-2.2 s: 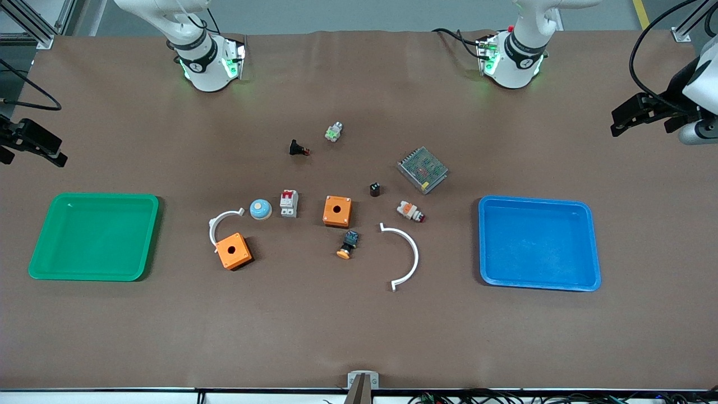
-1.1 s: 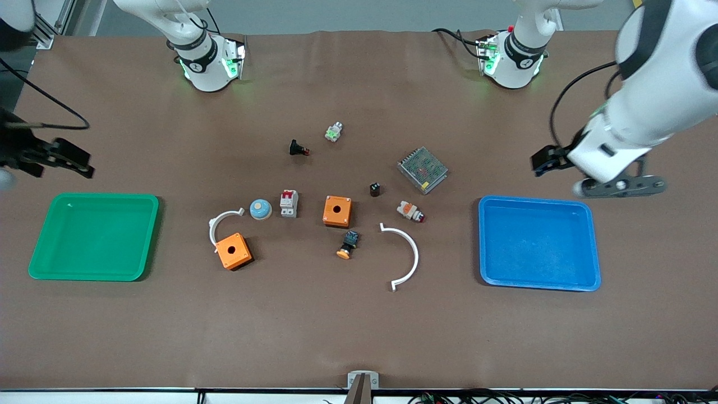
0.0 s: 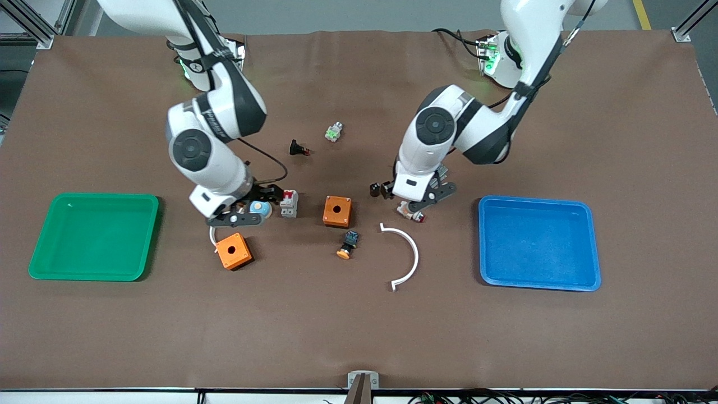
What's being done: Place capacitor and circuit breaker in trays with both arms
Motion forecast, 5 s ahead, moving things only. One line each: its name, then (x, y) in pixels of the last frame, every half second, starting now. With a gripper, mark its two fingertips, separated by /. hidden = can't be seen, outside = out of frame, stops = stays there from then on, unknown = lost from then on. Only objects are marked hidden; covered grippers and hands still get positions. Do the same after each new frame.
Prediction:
white and red circuit breaker: (288, 203) (288, 203) (288, 203) (288, 203) (266, 202) (188, 203) (92, 204) (82, 227) (84, 234) (86, 240) (88, 241)
small black capacitor: (375, 190) hidden hidden hidden hidden hidden (550, 229) (581, 237) (578, 242) (573, 247) (572, 245)
robot's left gripper: (390, 195)/(412, 184) (368, 196)/(385, 184) (364, 193)/(379, 183) (368, 192)/(377, 185) (381, 198)/(389, 191) (458, 212)/(468, 204) (547, 227)/(557, 220) (580, 236)/(589, 229) (567, 248)/(575, 242) (566, 251)/(580, 240) (598, 259)/(624, 243)
robot's right gripper: (244, 203)/(276, 201) (260, 206)/(290, 204) (272, 202)/(301, 202) (281, 203)/(293, 203) (266, 196)/(279, 196) (173, 187)/(187, 191) (76, 203)/(91, 205) (67, 228)/(80, 228) (73, 240)/(86, 239) (73, 240)/(85, 241) (62, 238)/(90, 240)

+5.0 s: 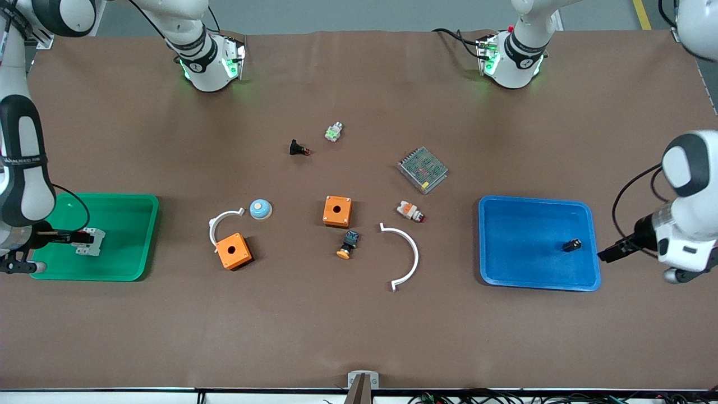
robot's left gripper: (602, 257)/(629, 241) (638, 209)/(681, 198) (626, 155)/(678, 148) (617, 143)/(666, 138) (610, 137)/(660, 133) (614, 137)/(663, 132) (609, 137)/(656, 133) (607, 137)/(653, 133) (606, 135)/(654, 132) (612, 135)/(659, 131) (612, 135)/(660, 131)
robot's right gripper: (60, 238)/(90, 239) (75, 223)/(107, 227) (95, 187)/(131, 192) (57, 166)/(98, 171) (27, 165)/(71, 170) (14, 163)/(59, 169) (7, 162)/(53, 169) stops

